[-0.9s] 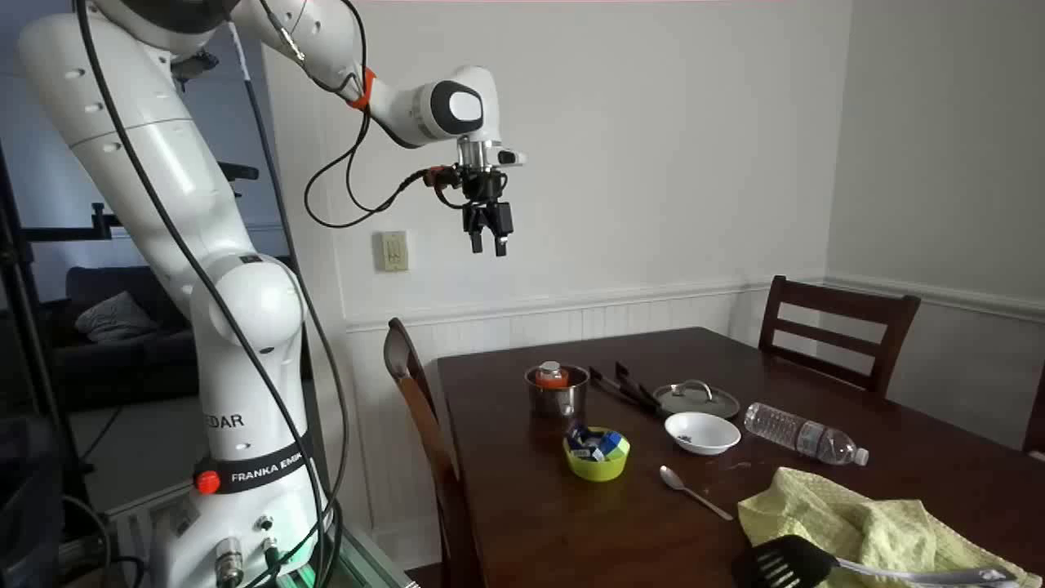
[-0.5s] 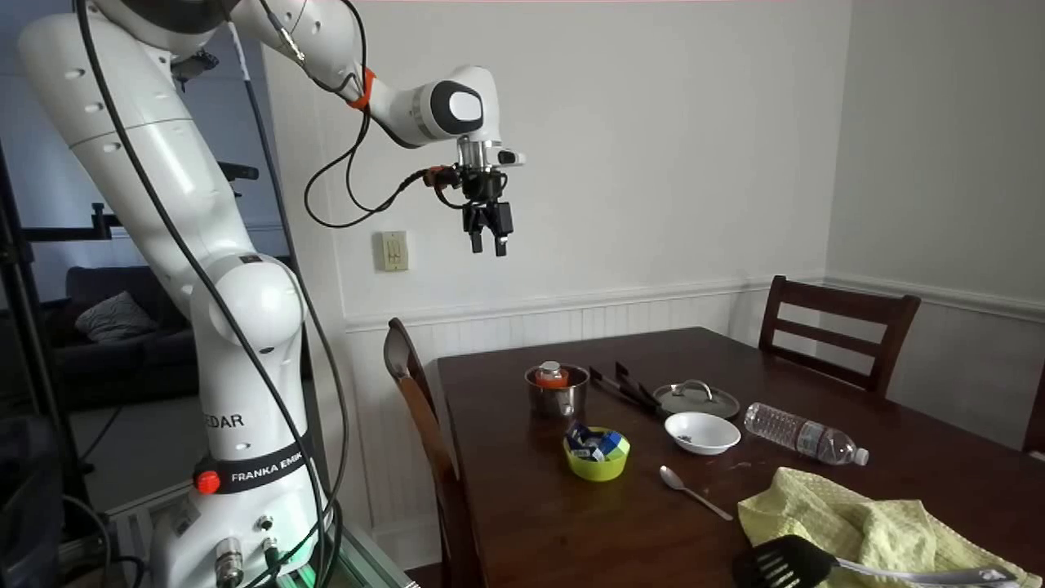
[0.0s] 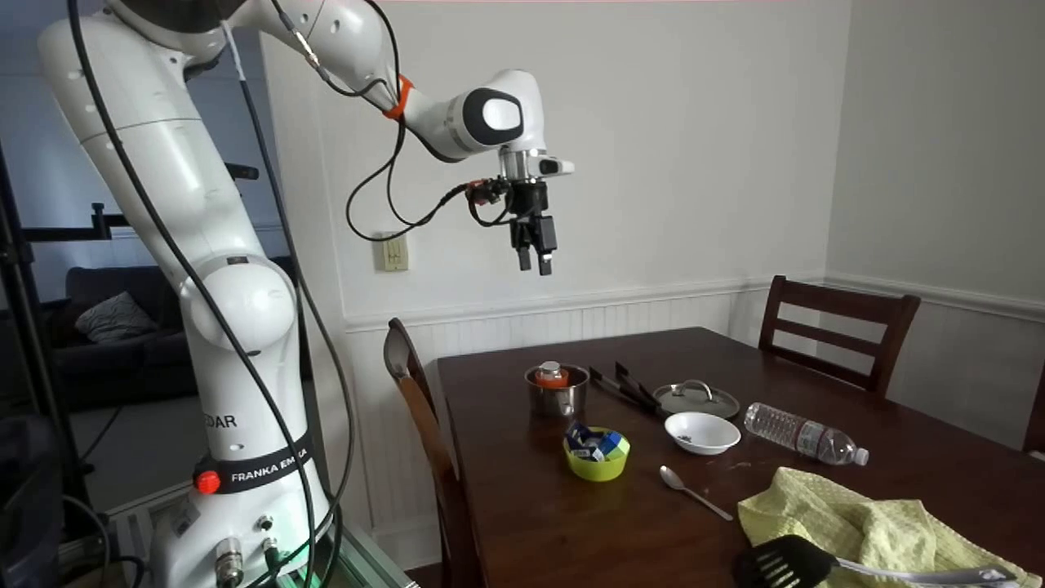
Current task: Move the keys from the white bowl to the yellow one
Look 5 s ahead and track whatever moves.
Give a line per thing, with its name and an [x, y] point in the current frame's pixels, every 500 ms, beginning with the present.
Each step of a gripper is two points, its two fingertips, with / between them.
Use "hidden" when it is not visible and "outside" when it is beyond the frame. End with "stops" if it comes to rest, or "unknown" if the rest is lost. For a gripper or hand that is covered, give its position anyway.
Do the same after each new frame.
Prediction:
gripper: [546, 274]/[527, 270] [608, 336]/[593, 328] [631, 344]/[611, 339] [641, 345]/[622, 339] [666, 361]/[655, 340] [684, 398]/[673, 375] [685, 403]/[674, 380] [700, 427]/[688, 401] [702, 430]/[695, 416] [694, 446]/[687, 430] [688, 438]/[687, 436]

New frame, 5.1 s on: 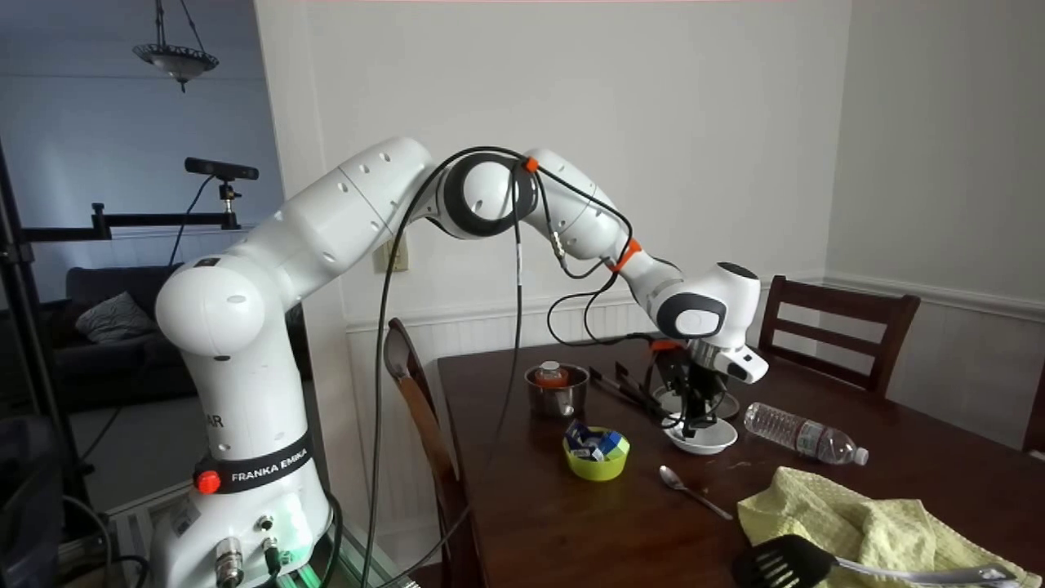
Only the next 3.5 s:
small set of keys: [687, 436] [691, 429] [673, 399] [616, 394] [595, 401] [593, 413] [593, 430] [593, 439]
gripper: [687, 437]/[687, 436] [697, 429]/[696, 428] [680, 394]/[679, 393] [620, 387]/[619, 386] [596, 393]/[595, 392] [600, 400]/[599, 400] [608, 407]/[597, 398] unknown

